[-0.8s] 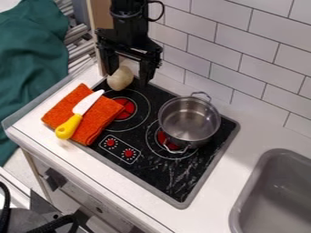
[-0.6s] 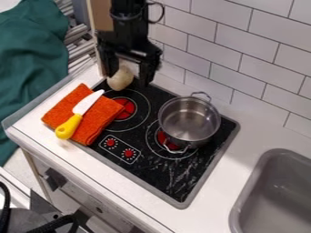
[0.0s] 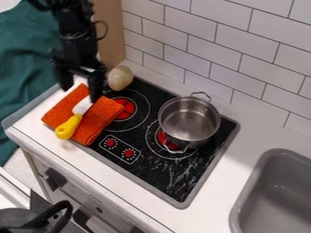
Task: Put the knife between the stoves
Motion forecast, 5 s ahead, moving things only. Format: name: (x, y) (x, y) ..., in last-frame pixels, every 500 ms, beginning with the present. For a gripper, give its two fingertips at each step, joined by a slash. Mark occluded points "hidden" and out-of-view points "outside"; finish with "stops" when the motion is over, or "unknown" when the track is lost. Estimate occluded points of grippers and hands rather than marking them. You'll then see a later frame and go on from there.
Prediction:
yellow-handled toy knife: (78, 116) (78, 116) (78, 116) (78, 116) (77, 115) (76, 114) (84, 88) (118, 82) (141, 93) (154, 93) (157, 99)
black robot gripper: (67, 90)/(95, 102) (53, 105)/(79, 117) (49, 115)/(76, 127) (45, 125)/(73, 137) (48, 128)/(71, 139) (53, 130)/(70, 139) (62, 103)/(80, 112) (96, 98)/(114, 107) (121, 108)/(138, 116) (132, 108)/(149, 115) (130, 105)/(157, 116)

